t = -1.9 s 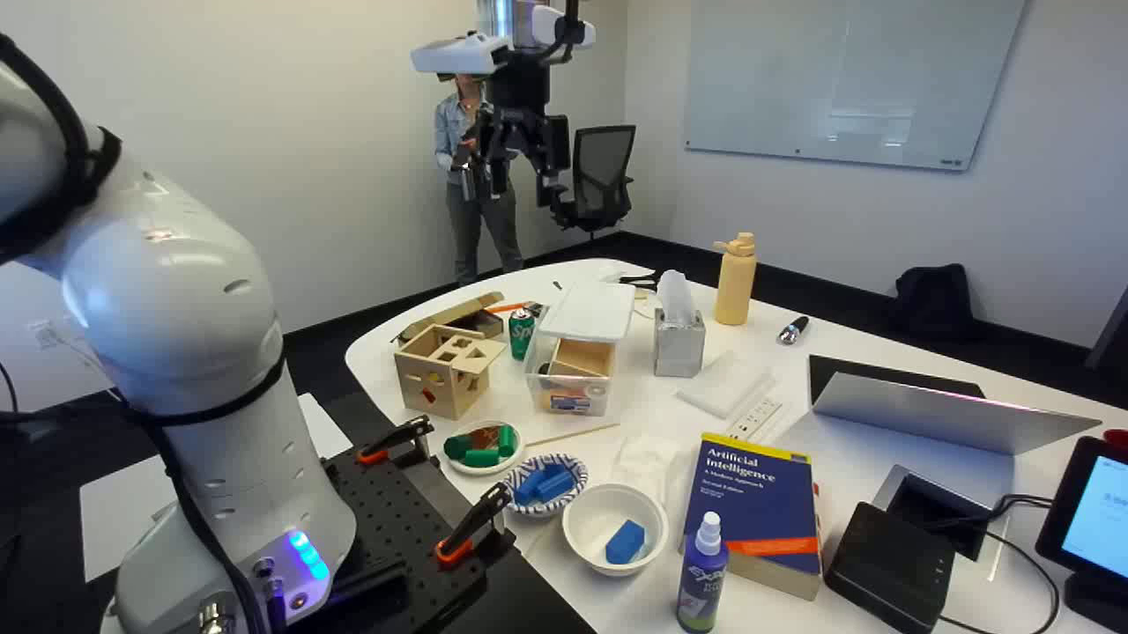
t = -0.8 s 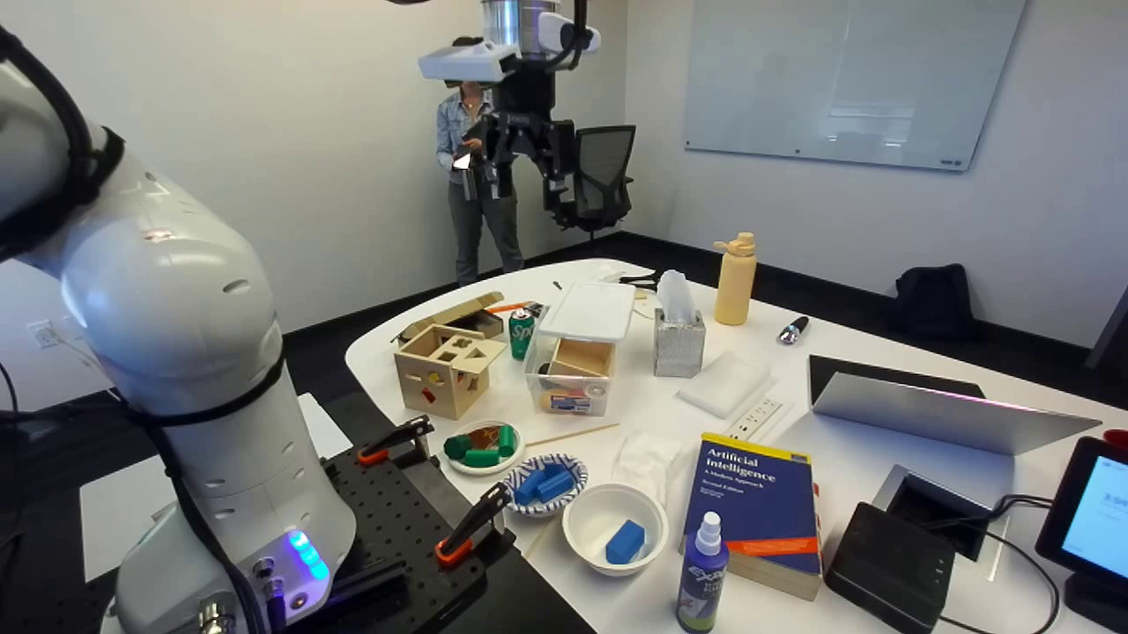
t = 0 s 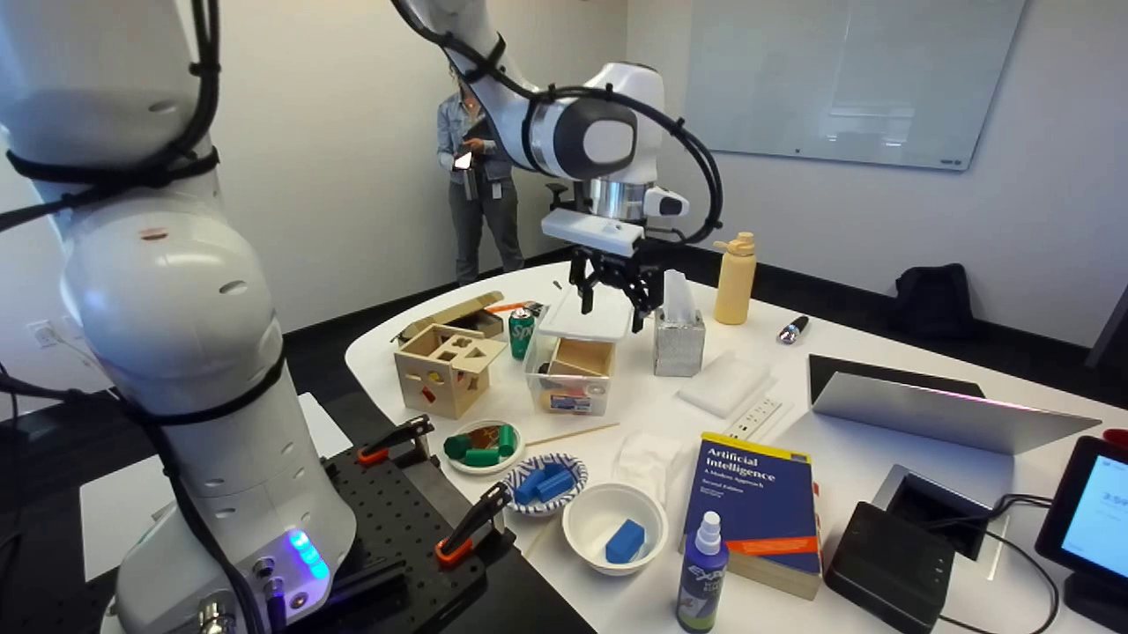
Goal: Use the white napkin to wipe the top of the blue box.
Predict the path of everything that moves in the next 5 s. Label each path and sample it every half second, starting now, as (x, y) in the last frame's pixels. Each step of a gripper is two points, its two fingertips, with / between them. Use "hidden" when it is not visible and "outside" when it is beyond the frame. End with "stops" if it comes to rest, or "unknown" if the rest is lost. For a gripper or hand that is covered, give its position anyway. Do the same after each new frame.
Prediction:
white napkin: (643, 467) (643, 467) (643, 467) (643, 467) (643, 467) (639, 465) (639, 458) (666, 423) (717, 430) (748, 464) (753, 478)
gripper: (636, 329)/(589, 313) (656, 397)/(610, 378) (663, 440)/(618, 420) (659, 473)/(615, 452) (657, 487)/(617, 467) (641, 480)/(624, 472) (636, 472)/(631, 469) (670, 424)/(665, 422) (735, 422)/(729, 419) (763, 463)/(758, 460) (764, 486)/(759, 483)

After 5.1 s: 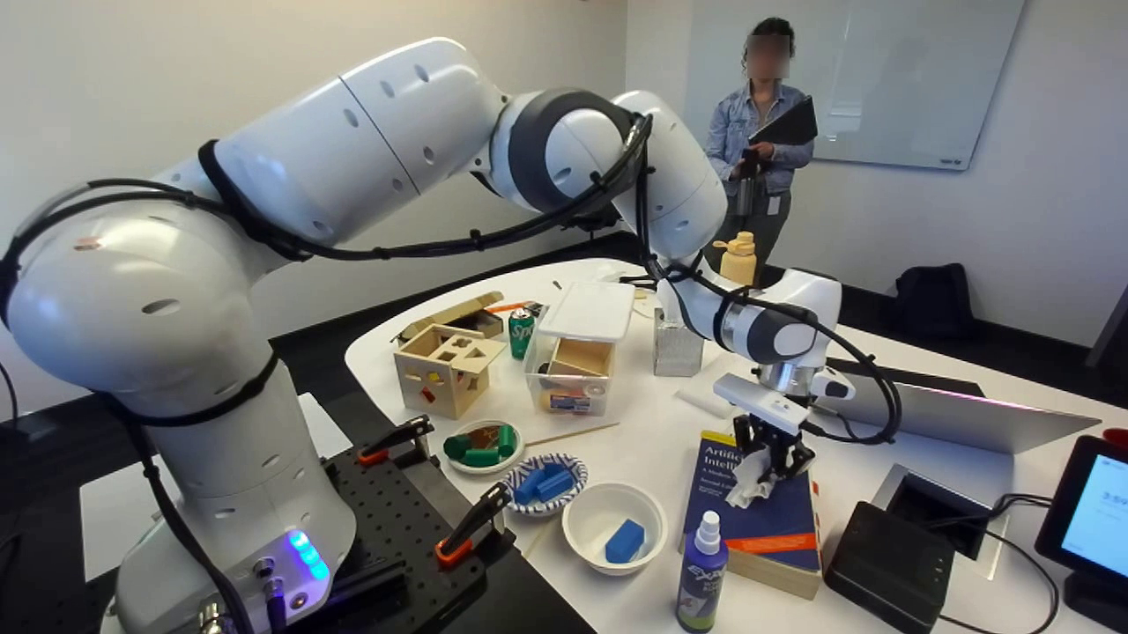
white napkin: (753, 479) (728, 466) (735, 474) (745, 484) (754, 493) (734, 489) (721, 494) (752, 520) (763, 525) (737, 506) (726, 498)
gripper: (763, 485)/(758, 482) (736, 473)/(731, 469) (722, 478)/(716, 474) (748, 490)/(742, 486) (766, 501)/(761, 497) (742, 493)/(737, 489) (711, 506)/(706, 501) (743, 536)/(738, 531) (764, 538)/(759, 533) (740, 527)/(735, 522) (692, 513)/(688, 508)

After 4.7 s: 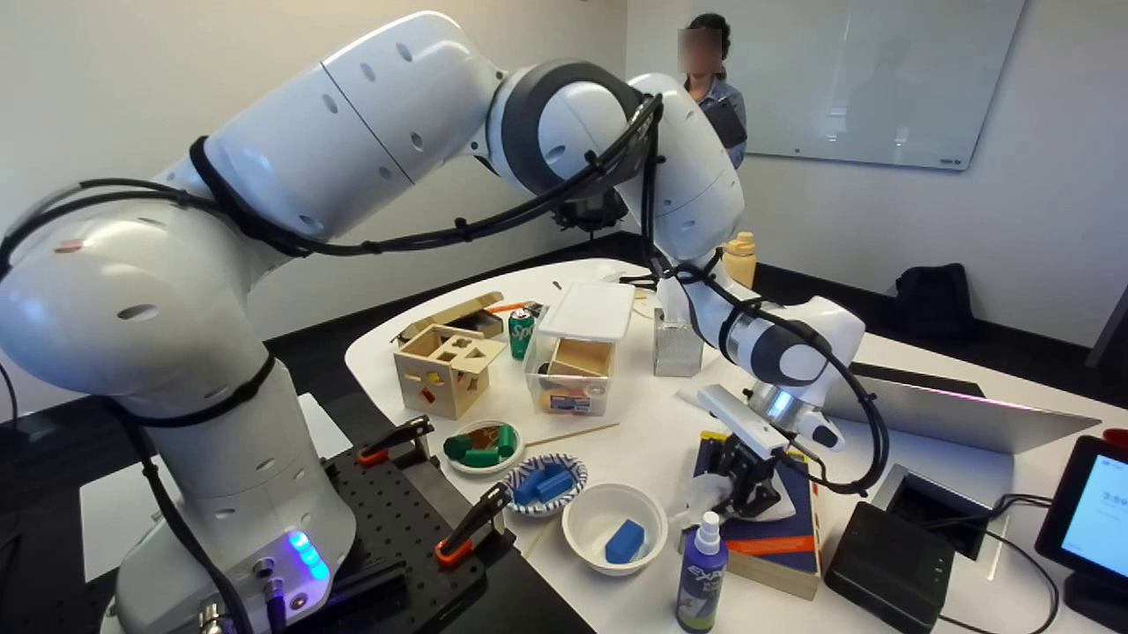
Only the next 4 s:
white napkin: (728, 500) (726, 497) (700, 479) (653, 448) (634, 437) stops
gripper: (719, 517)/(714, 512) (698, 518)/(694, 513) (700, 487)/(696, 483) (656, 451)/(652, 448) (634, 438)/(630, 435) (638, 443)/(622, 431) (645, 436)/(611, 412) (655, 403)/(619, 380) (652, 351)/(614, 331)

